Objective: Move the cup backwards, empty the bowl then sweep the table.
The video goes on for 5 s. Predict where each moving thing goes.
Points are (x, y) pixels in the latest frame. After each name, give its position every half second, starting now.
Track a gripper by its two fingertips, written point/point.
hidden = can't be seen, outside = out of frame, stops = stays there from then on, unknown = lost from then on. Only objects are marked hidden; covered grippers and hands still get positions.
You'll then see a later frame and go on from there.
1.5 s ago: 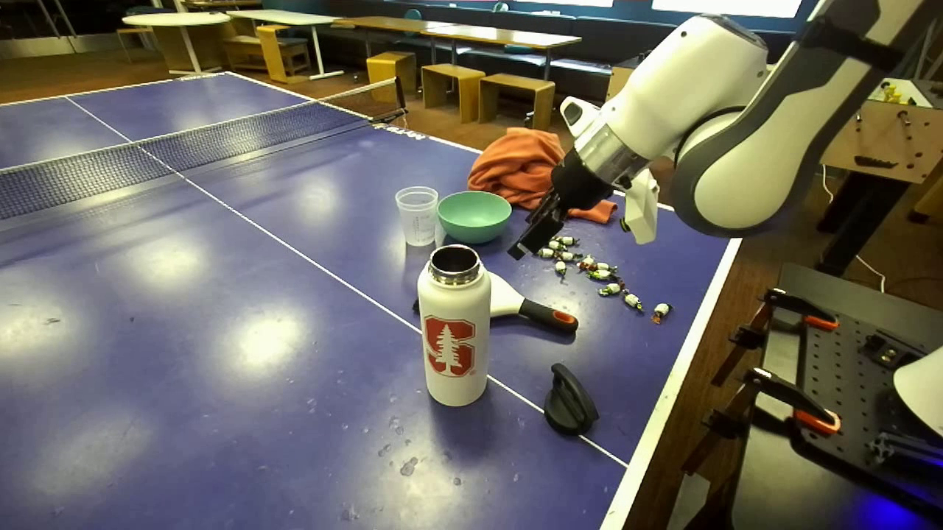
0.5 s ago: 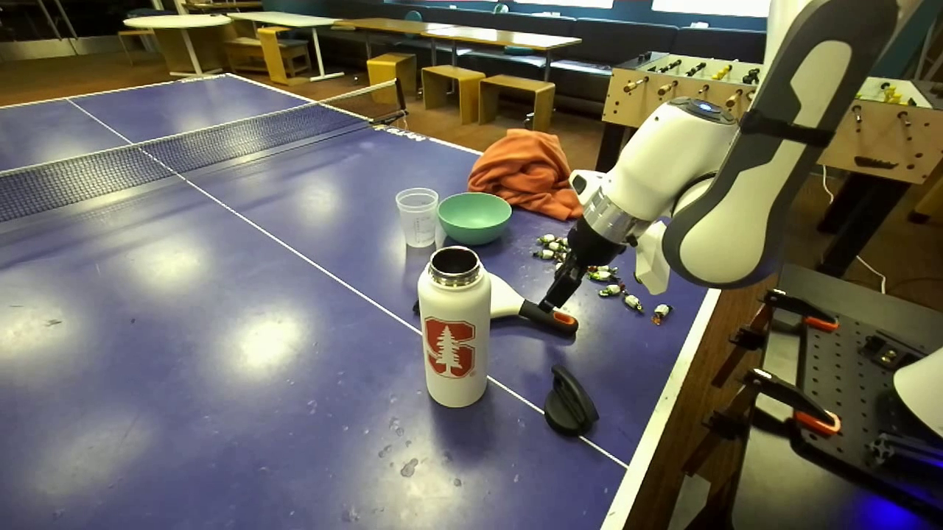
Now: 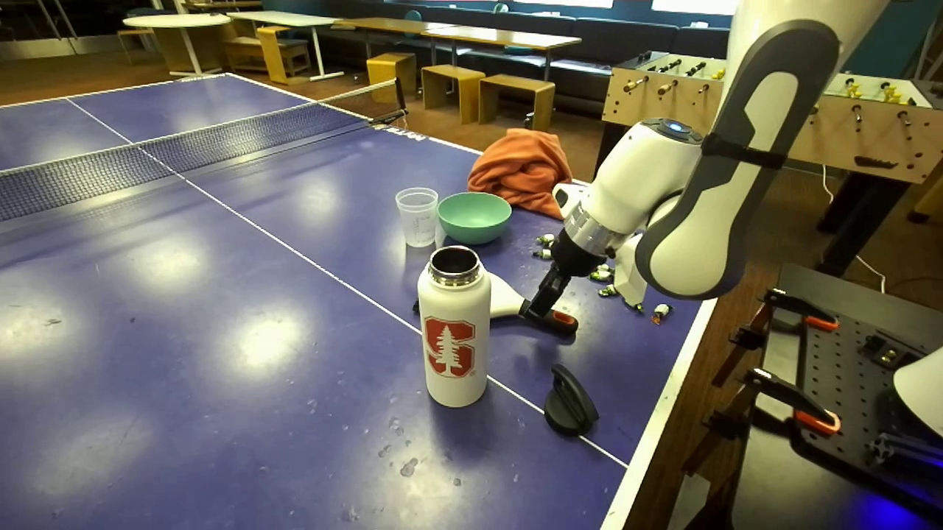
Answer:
white hand brush with black handle: (486, 300) (486, 298) (486, 296) (491, 281) (497, 270) (499, 268) (520, 251) (547, 237) (574, 234) (604, 236) (631, 237)
wrapped candy: hidden hidden hidden hidden hidden hidden (567, 256) (567, 256) (573, 260) (584, 266) (598, 269)
wrapped candy: hidden hidden hidden hidden (586, 264) (586, 264) (586, 264) (586, 264) (589, 265) (594, 267) (607, 269)
gripper: (546, 285)/(531, 315) (546, 302)/(533, 328) (538, 308)/(532, 320) (541, 291)/(536, 305) (544, 264)/(541, 278) (547, 268)/(544, 283) (564, 245)/(561, 259) (590, 229)/(584, 240) (616, 237)/(610, 248) (648, 229)/(643, 241) (678, 227)/(674, 239)

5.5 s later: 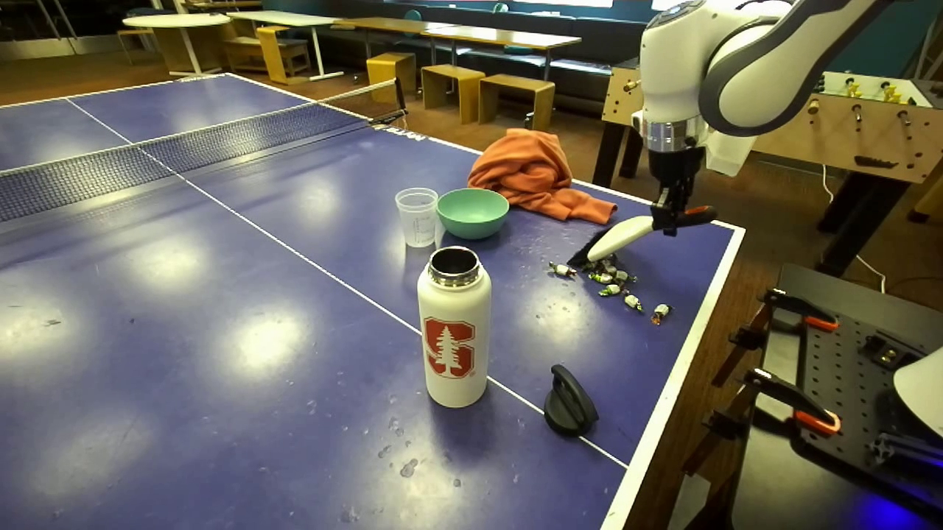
white hand brush with black handle: (632, 234) (598, 223) (573, 222) (584, 238) (599, 255) (646, 252) (669, 244) (653, 224) (632, 203) (616, 189) (609, 198)
wrapped candy: (606, 259) (606, 256) (606, 256) hidden hidden hidden hidden hidden (650, 265) stops
wrapped candy: (592, 265) (591, 264) (591, 264) hidden hidden hidden (647, 277) stops
wrapped candy: (606, 265) (604, 265) (604, 265) hidden hidden hidden (663, 261) stops
wrapped candy: (561, 269) (561, 269) (564, 271) hidden hidden hidden (629, 284) stops
wrapped candy: (610, 269) (610, 269) (610, 269) (610, 269) (610, 269) hidden (657, 271) (661, 271) stops
wrapped candy: (623, 275) (623, 275) (623, 275) (623, 275) (623, 275) hidden hidden hidden (687, 265) stops
wrapped candy: (603, 277) (603, 277) (603, 277) (603, 277) (603, 277) (627, 281) hidden hidden (678, 275) stops
gripper: (676, 222)/(669, 234) (637, 206)/(629, 216) (612, 205)/(604, 215) (610, 227)/(604, 239) (644, 244)/(642, 258) (697, 235)/(698, 250) (725, 221)/(724, 235) (714, 204)/(710, 217) (683, 177)/(676, 189) (659, 165)/(651, 178) (652, 178)/(643, 191)

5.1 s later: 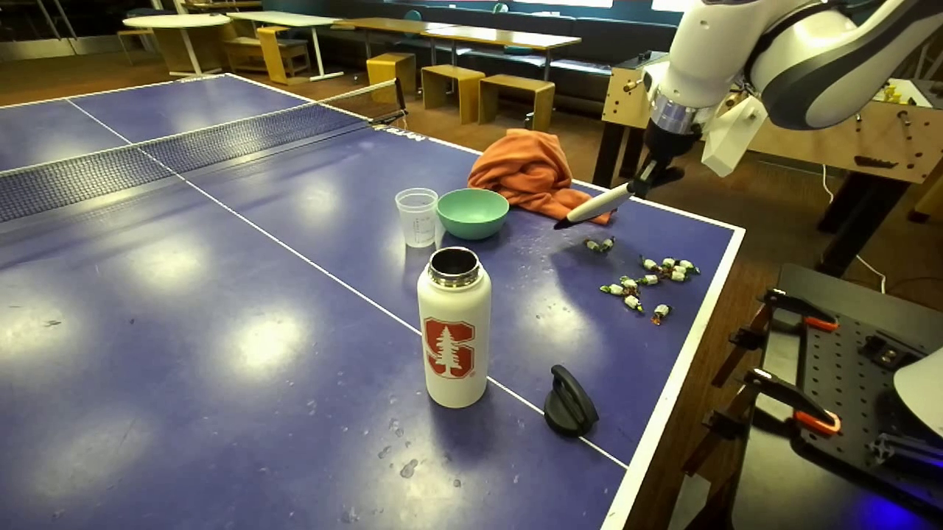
white hand brush with black handle: (607, 202) (601, 218) (605, 235) (615, 239) (626, 234) (610, 211) (566, 201) (518, 213) (467, 232) (458, 275) (458, 290)
wrapped candy: (592, 246) (592, 246) hidden hidden (620, 266) stops
gripper: (648, 182)/(639, 195) (640, 204)/(632, 216) (651, 227)/(643, 240) (680, 236)/(671, 249) (684, 220)/(675, 233) (657, 186)/(648, 200) (615, 174)/(609, 189) (557, 188)/(554, 207) (507, 205)/(508, 225) (505, 259)/(509, 277) (506, 276)/(510, 293)

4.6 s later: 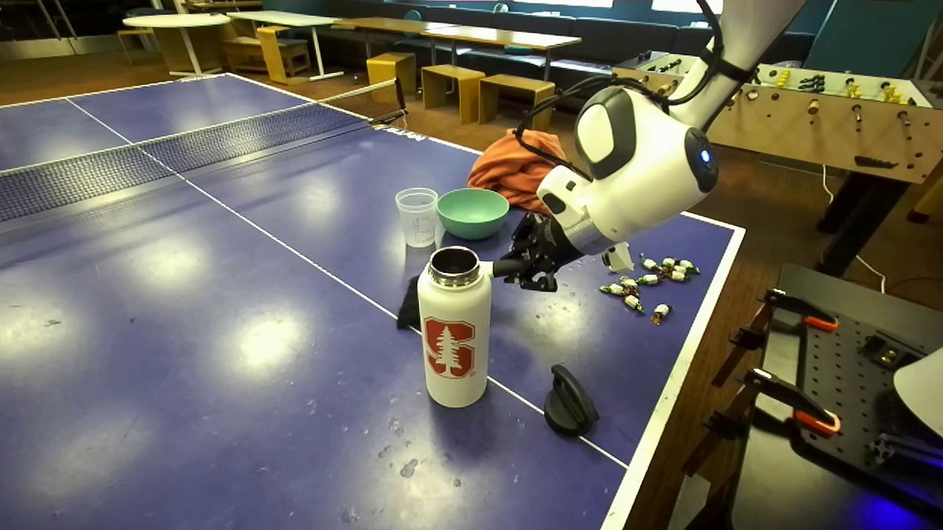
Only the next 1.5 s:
white hand brush with black handle: (458, 284) (458, 291) (458, 299) (458, 305)
gripper: (506, 264)/(510, 282) (508, 277)/(512, 294) (513, 264)/(524, 303) (528, 250)/(538, 290)

